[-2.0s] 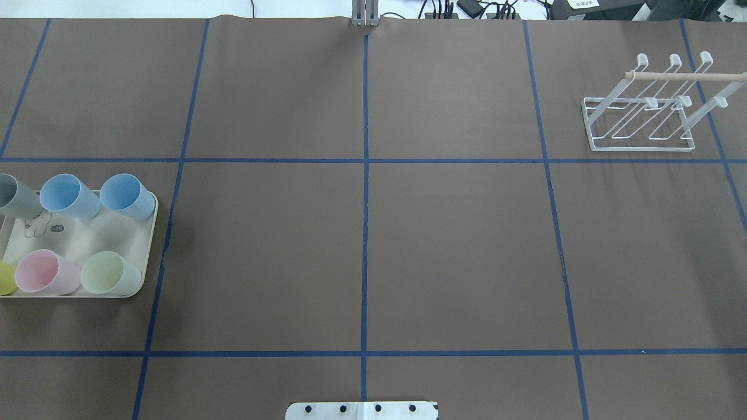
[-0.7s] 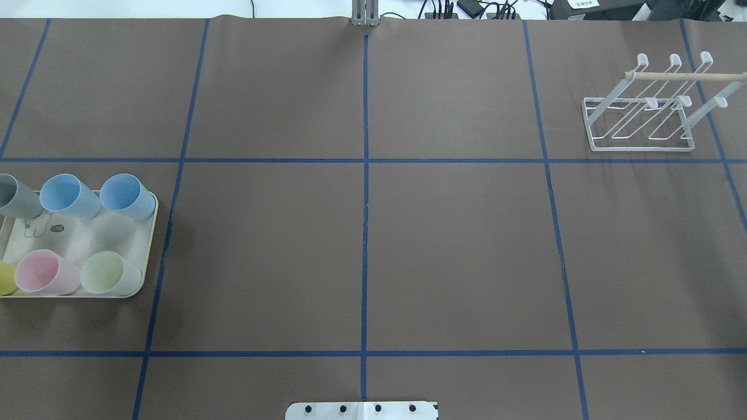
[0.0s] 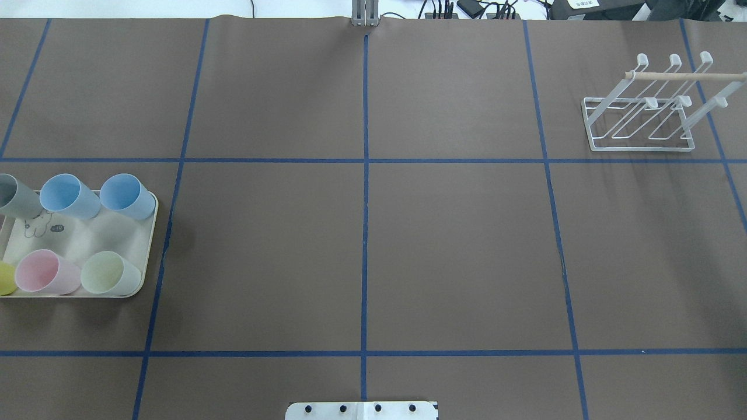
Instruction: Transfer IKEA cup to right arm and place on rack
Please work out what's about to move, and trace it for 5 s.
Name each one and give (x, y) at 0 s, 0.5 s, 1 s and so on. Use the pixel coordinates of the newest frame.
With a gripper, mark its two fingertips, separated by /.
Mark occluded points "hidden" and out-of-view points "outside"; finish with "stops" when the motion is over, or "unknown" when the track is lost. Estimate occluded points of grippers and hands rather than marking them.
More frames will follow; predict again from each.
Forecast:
grey cup: (16, 196) (16, 196) (16, 196) (16, 196) (16, 196) (16, 196) (16, 196) (19, 180) (25, 143) (32, 106) (134, 128)
robot's left gripper: outside outside outside outside/(17, 167) (1, 164)/(32, 185) (10, 177)/(30, 192) (27, 187)/(28, 188) outside outside (47, 100)/(48, 100) (213, 137)/(214, 136)
robot's right gripper: outside outside (700, 172)/(733, 156) (635, 191)/(672, 177) (627, 192)/(665, 178) (626, 192)/(664, 178) (624, 193)/(662, 178) (603, 180)/(639, 164) (528, 164)/(554, 137) (462, 184)/(484, 146) (393, 207)/(414, 163)

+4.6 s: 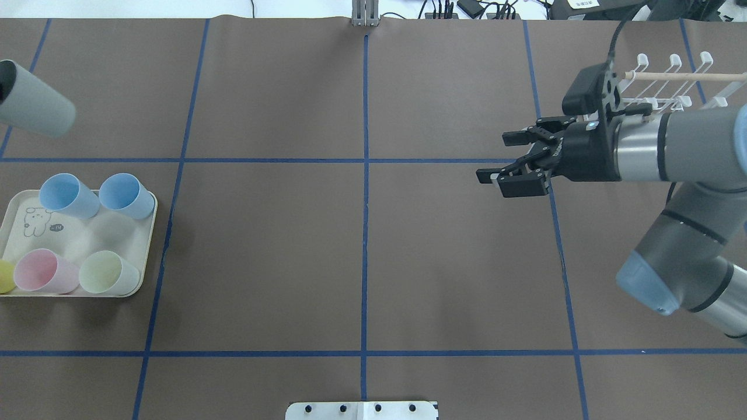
grey cup: (33, 100) (154, 134) (275, 167) (345, 187) (348, 187) (353, 189) (355, 192) (356, 194) (367, 188) (429, 150) (528, 93)
robot's left gripper: (74, 105)/(75, 105) (236, 144)/(237, 143) (315, 182)/(317, 181) (324, 185)/(325, 185) (329, 184)/(331, 183) (335, 191)/(336, 190) (337, 195)/(338, 194) (335, 192)/(340, 190) (303, 170)/(333, 159) (192, 143)/(228, 142) (51, 114)/(93, 132)
robot's right gripper: (450, 189)/(472, 150) (384, 210)/(405, 165) (363, 221)/(384, 174) (358, 230)/(378, 182) (356, 234)/(376, 185) (354, 235)/(374, 185) (353, 233)/(372, 187) (353, 227)/(367, 192) (361, 226)/(375, 191) (409, 181)/(426, 152) (502, 110)/(519, 78)

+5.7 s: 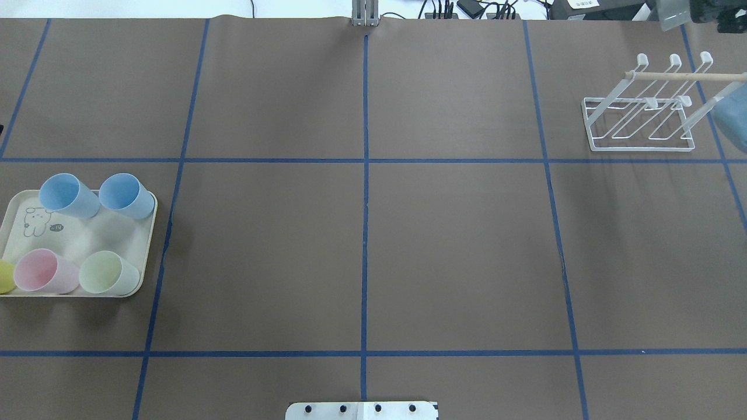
grey cup: (673, 10) (700, 9) hidden hidden hidden (689, 49) (680, 58) (675, 64) (666, 72) hidden hidden
robot's left gripper: outside/(16, 133) outside/(15, 133) outside/(16, 133) outside/(16, 133) outside/(16, 133) outside/(16, 133) outside/(16, 134) outside/(17, 135) outside/(17, 135) outside/(13, 143) outside/(17, 162)
robot's right gripper: (699, 16)/outside (739, 6)/outside outside (739, 31)/(722, 2) (726, 43)/(709, 15) (718, 52)/(700, 26) (712, 57)/(693, 31) (712, 61)/(686, 26) (701, 54)/(678, 16) (635, 72)/(633, 24) (556, 99)/(578, 52)

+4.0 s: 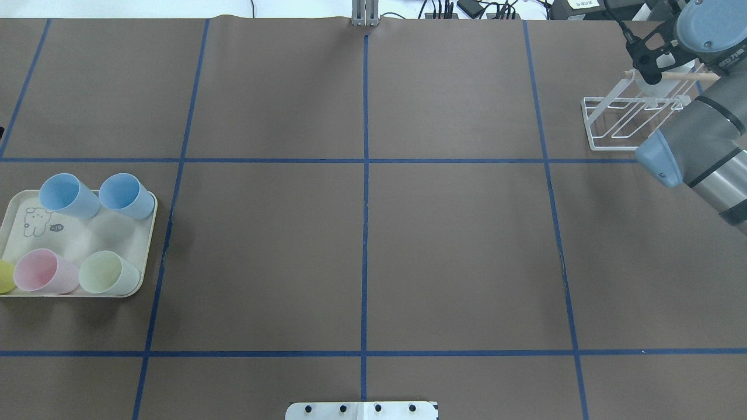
light blue cup: (70, 196) (70, 196) (70, 196) (70, 196) (70, 196) (71, 195) (73, 186) (73, 162) (127, 143) (231, 156) (290, 169)
robot's left gripper: outside/(17, 135) outside/(12, 144) outside/(19, 163) (35, 177)/(70, 190) (55, 182)/(83, 191) (74, 184)/(85, 188) (74, 178)/(75, 178) (60, 153)/(60, 153) (96, 126)/(97, 126) (222, 148)/(222, 147) (273, 164)/(273, 164)
robot's right gripper: (700, 54)/(677, 16) (634, 73)/(632, 25) (555, 99)/(576, 53) (519, 118)/(546, 76) (517, 123)/(544, 81) (517, 124)/(544, 82) (512, 130)/(538, 89) (480, 146)/(503, 104) (423, 184)/(440, 143) (366, 219)/(384, 175) (337, 236)/(355, 189)

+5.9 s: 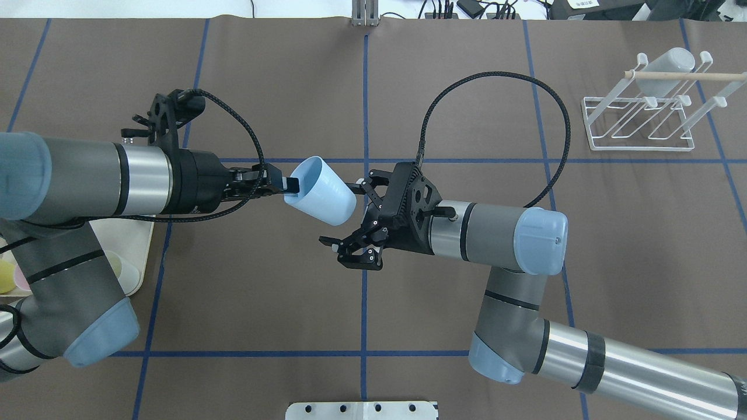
light blue cup: (320, 191) (323, 198) (325, 200) (328, 200) (333, 200) (369, 159) (419, 105) (534, 55) (631, 19) (674, 21) (679, 29)
robot's left gripper: (301, 186)/(302, 186) (305, 194)/(306, 194) (308, 198)/(308, 198) (307, 198)/(309, 198) (273, 179)/(300, 172) (175, 153)/(212, 156) (46, 128)/(85, 148) outside/(3, 150) outside stops
robot's right gripper: (322, 239)/(341, 190) (322, 235)/(342, 187) (321, 234)/(340, 188) (321, 230)/(335, 195) (327, 228)/(342, 193) (363, 187)/(379, 156) (424, 132)/(440, 99) (537, 70)/(547, 29) (654, 31)/outside (707, 29)/outside (715, 35)/(699, 4)

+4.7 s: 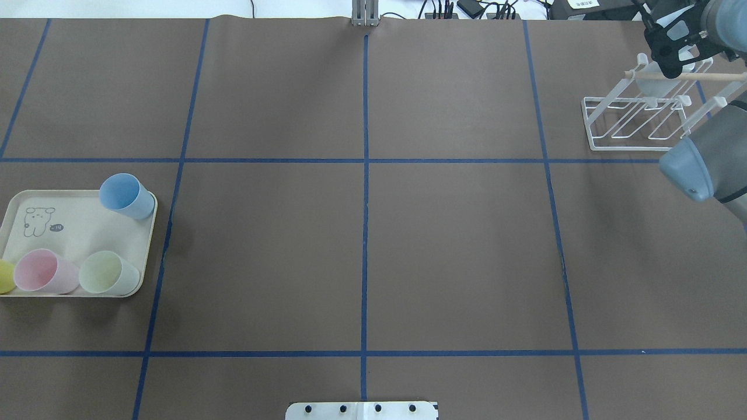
light blue cup: (679, 28) (679, 29) (670, 37) (661, 45) (651, 54) (642, 60) (633, 67) stops
robot's left gripper: outside outside outside outside outside outside outside outside outside (19, 173)/(56, 186) (69, 179)/(106, 186)
robot's right gripper: (713, 33)/(697, 1) (715, 36)/(699, 6) (703, 41)/(687, 12) (692, 49)/(678, 20) (683, 57)/(668, 29) (672, 61)/(656, 34) (668, 63)/(648, 32) (658, 55)/(640, 22) (613, 69)/(614, 23) (546, 107)/(573, 63) (484, 146)/(515, 109)

